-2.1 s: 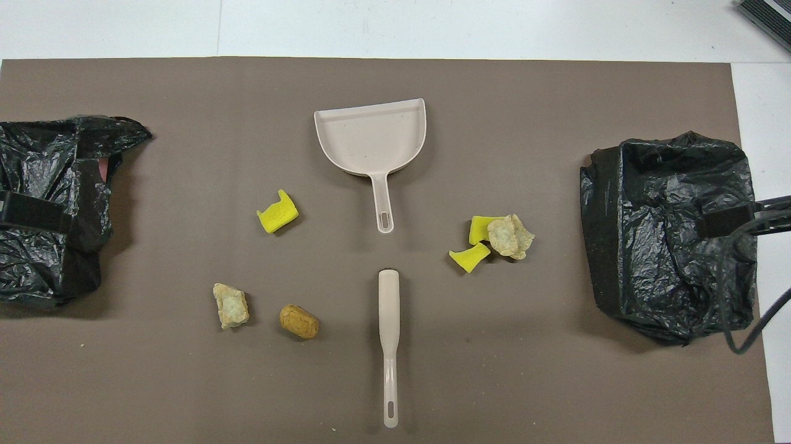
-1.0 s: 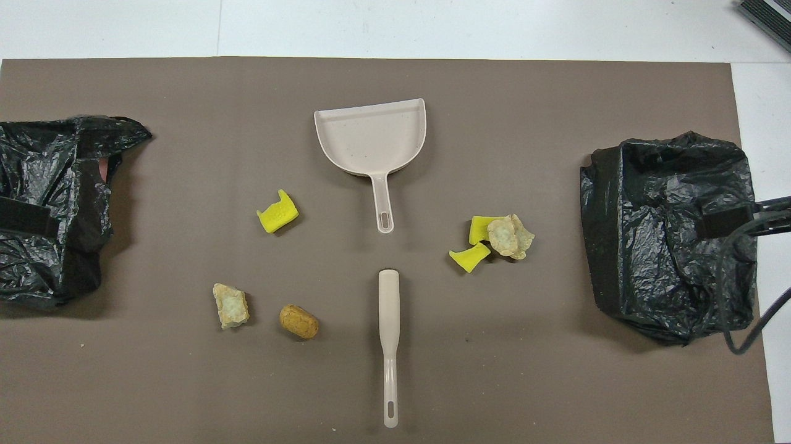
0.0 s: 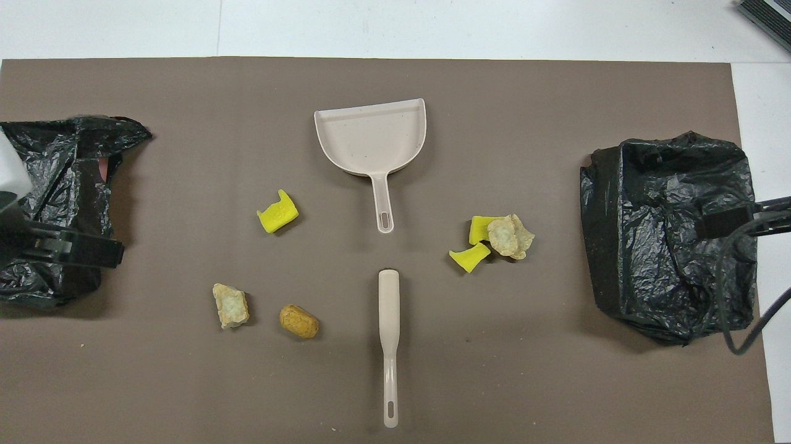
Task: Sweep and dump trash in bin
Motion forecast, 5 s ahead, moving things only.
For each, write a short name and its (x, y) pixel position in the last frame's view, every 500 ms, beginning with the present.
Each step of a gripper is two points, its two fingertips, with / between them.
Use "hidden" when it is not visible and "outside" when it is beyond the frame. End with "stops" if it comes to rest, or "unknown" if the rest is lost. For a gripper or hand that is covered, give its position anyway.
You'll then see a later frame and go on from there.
beige hand brush: (389, 345) (389, 345) (389, 345) (389, 345) (389, 345) (389, 345) (385, 346) (380, 349) (303, 304) (208, 269) (166, 277)
robot's left gripper: (113, 251)/(34, 239) (223, 294)/(154, 277) (339, 335)/(280, 324) (397, 371)/(346, 363) (406, 379)/(359, 371) (402, 380)/(360, 373) (391, 380)/(371, 376) (381, 384)/(368, 381) (309, 341)/(294, 338) (214, 301)/(199, 302) (171, 309)/(156, 312)
robot's right gripper: (770, 220)/(701, 229) (770, 222)/(701, 231) (770, 222)/(701, 231) (771, 223)/(702, 232) (770, 225)/(702, 234) (770, 226)/(701, 235) (769, 226)/(701, 235) (769, 227)/(701, 236) (748, 226)/(680, 237) (570, 206)/(510, 209) (447, 194)/(397, 198)

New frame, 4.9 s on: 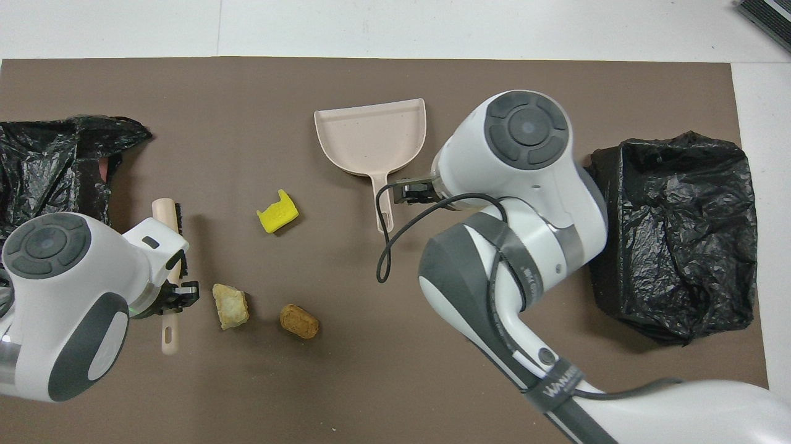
beige dustpan: (373, 146) (373, 146) (373, 146) (374, 143) (376, 137) (397, 179) (402, 258) (395, 301) (384, 301) stops
beige hand brush: (168, 274) (156, 291) (156, 295) (158, 298) (161, 306) (170, 315) (188, 321) (213, 328) (266, 327) (322, 330) (305, 301)
pale bread chunk: (230, 306) (230, 306) (230, 306) (230, 306) (230, 306) (230, 306) (230, 306) (239, 304) (292, 301) (349, 300) (356, 302)
brown nugget: (299, 322) (299, 322) (299, 322) (299, 322) (299, 322) (299, 322) (299, 322) (301, 321) (329, 312) (376, 309) (391, 308)
robot's left gripper: (175, 305)/(160, 308) (163, 322)/(147, 325) (162, 325)/(147, 328) (163, 328)/(148, 331) (166, 336)/(151, 339) (173, 346)/(158, 348) (195, 354)/(181, 357) (219, 358)/(206, 361) (273, 358)/(260, 361) (339, 361)/(326, 363) (316, 341)/(302, 339)
robot's right gripper: (461, 195)/(409, 198) (409, 199)/(363, 204) (403, 196)/(367, 201) (394, 198)/(378, 201) (406, 182)/(391, 186) (464, 222)/(453, 235) (477, 278)/(475, 295) (465, 307)/(463, 323) (452, 308)/(449, 324) stops

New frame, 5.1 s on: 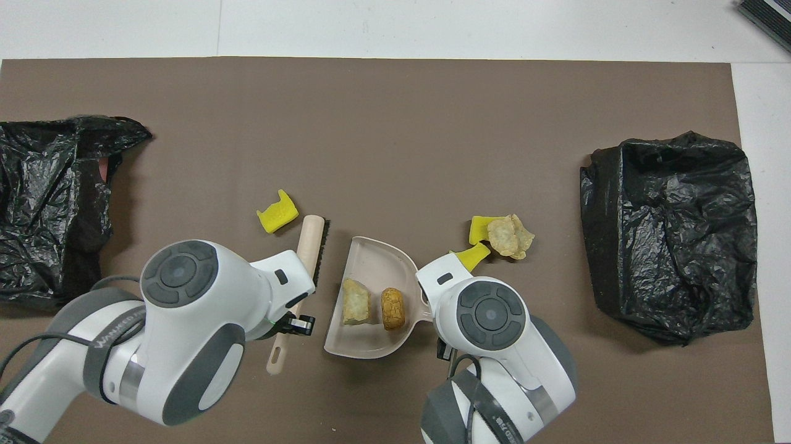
beige dustpan: (379, 301) (370, 296) (370, 292) (370, 292) (370, 292) (370, 292) (378, 285) (421, 257) (528, 221) (666, 214) (735, 238)
beige hand brush: (295, 292) (231, 230) (236, 223) (281, 259) (307, 292) (298, 306) (293, 315) (290, 324) (328, 364) (368, 400) (379, 404)
notched yellow sponge piece: (278, 213) (278, 213) (289, 224) (325, 254) (351, 275) (341, 274) (346, 267) (383, 241) (489, 204) (639, 196) (707, 220)
pale bread chunk: (355, 302) (349, 295) (346, 291) (350, 297) (356, 305) (354, 304) (362, 298) (402, 273) (506, 241) (646, 237) (714, 257)
brown nugget: (392, 308) (382, 305) (381, 302) (383, 304) (386, 307) (386, 307) (394, 300) (436, 273) (542, 240) (683, 235) (754, 253)
robot's left gripper: (297, 328)/(283, 325) (213, 263)/(201, 257) (206, 245)/(197, 237) (273, 295)/(264, 287) (293, 325)/(283, 318) (288, 336)/(274, 334) (297, 346)/(283, 344) (290, 346)/(276, 347) (340, 404)/(325, 405) outside outside
robot's right gripper: (449, 310)/(446, 325) (438, 312)/(433, 327) (437, 311)/(432, 326) (437, 312)/(432, 326) (438, 312)/(432, 327) (438, 312)/(432, 327) (441, 308)/(436, 323) (479, 277)/(474, 293) (612, 232)/(607, 249) (771, 241)/(767, 258) outside

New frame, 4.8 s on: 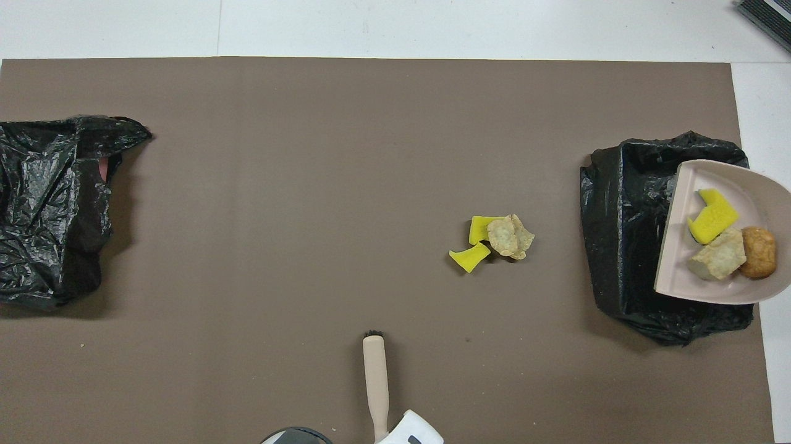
beige dustpan: (733, 234) (739, 247) (741, 249) (756, 265) (773, 296) (760, 313) (690, 273) (562, 205) (441, 165) (361, 172) (358, 171)
notched yellow sponge piece: (712, 217) (697, 224) (668, 221) (659, 223) (678, 235) (671, 242) (669, 243) hidden (669, 243) stops
pale bread chunk: (718, 255) (707, 260) (671, 260) (654, 264) (658, 265) (653, 264) (651, 264) hidden (651, 264) stops
brown nugget: (758, 253) (747, 253) (700, 253) (678, 260) (686, 268) (685, 268) hidden hidden (685, 268) stops
robot's left gripper: outside outside (388, 369)/(337, 373) (291, 263)/(235, 261) (173, 216)/(103, 212) (67, 227)/outside (51, 221)/outside (38, 226)/outside stops
robot's right gripper: outside outside outside outside outside outside outside (621, 259)/(604, 270) (460, 224)/(442, 225) (365, 229)/(350, 228) (369, 226)/(351, 227)

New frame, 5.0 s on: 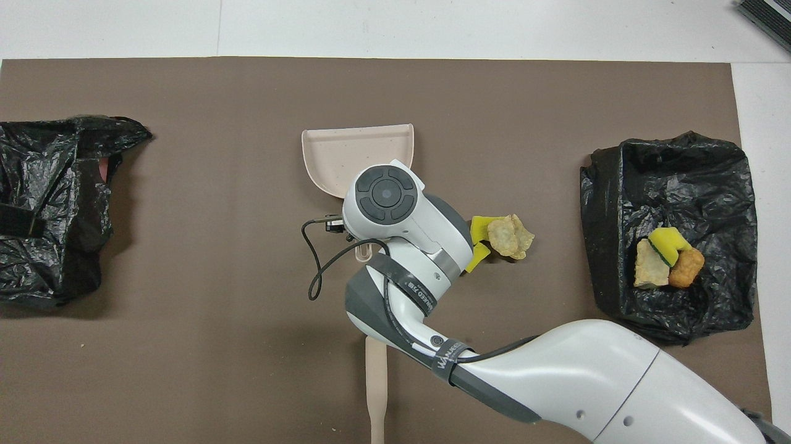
beige dustpan: (358, 170) (358, 170) (358, 170) (358, 170) (358, 170) (358, 170) (359, 170) (359, 171) (365, 170) (359, 184) (363, 213)
beige hand brush: (376, 402) (376, 402) (376, 402) (376, 402) (376, 402) (374, 403) (382, 397) (435, 365) (513, 300) (559, 251) (542, 262)
robot's left gripper: (33, 228)/outside (33, 228)/outside (38, 228)/outside (133, 203)/(63, 190) (296, 213)/(240, 204) (370, 218)/(323, 214) (379, 218)/(334, 217) (373, 221)/(341, 220) (365, 222)/(349, 220) (328, 235)/(314, 226) (310, 245)/(302, 231)
robot's right gripper: (372, 227)/(351, 228) (392, 242)/(345, 249) (395, 347)/(340, 355) (406, 423)/(354, 434) (409, 434)/outside (395, 439)/outside (385, 440)/(371, 443) (431, 420)/(417, 423) (522, 331)/(507, 333) (572, 276)/(558, 279) (558, 285)/(545, 288)

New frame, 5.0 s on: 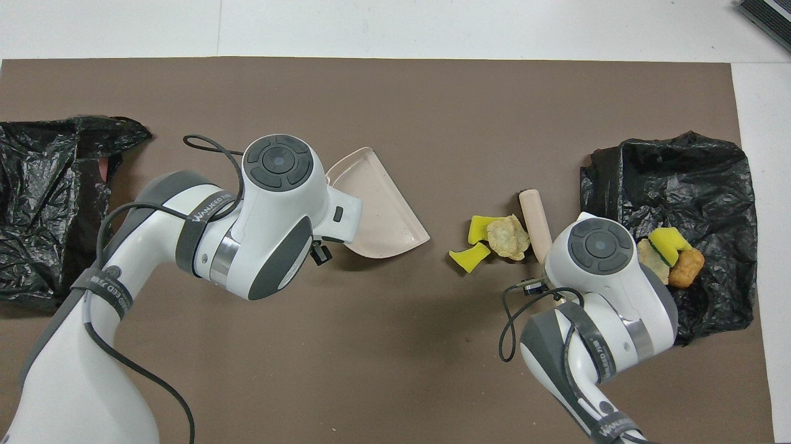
beige dustpan: (363, 212) (365, 240) (363, 251) (356, 252) (336, 245) (301, 229) (184, 220) (52, 214) (9, 212) hidden hidden
beige hand brush: (544, 261) (510, 275) (445, 279) (432, 273) (462, 283) (460, 313) (392, 337) (388, 346) stops
yellow-green sponge piece: (486, 228) (459, 220) (402, 221) (377, 214) (363, 210) (330, 196) (218, 184) (79, 173) (10, 177) (4, 186) (12, 174)
flared yellow sponge piece: (468, 258) (449, 265) (409, 279) (383, 287) (360, 286) (322, 273) (206, 269) (81, 265) (8, 262) hidden (4, 183)
round pale bread piece: (503, 236) (469, 237) (405, 240) (369, 235) (354, 231) (320, 218) (208, 207) (75, 199) (7, 200) hidden (21, 195)
pale bread wedge: (515, 238) (481, 245) (417, 252) (381, 256) (365, 256) (330, 242) (218, 236) (90, 229) (19, 227) (1, 228) hidden
robot's left gripper: (311, 245)/(303, 231) (301, 263)/(297, 248) (299, 274)/(296, 258) (295, 272)/(292, 256) (284, 265)/(283, 250) (228, 240)/(228, 223) (97, 232)/(98, 213) outside outside outside outside
robot's right gripper: (559, 284)/(546, 287) (519, 300)/(507, 303) (450, 308)/(438, 310) (420, 302)/(406, 304) (496, 313)/(482, 316) (475, 353)/(460, 354) (399, 372)/(385, 373) (397, 377)/(384, 378) (403, 373)/(379, 375) (440, 315)/(390, 314) (580, 215)/(528, 217)

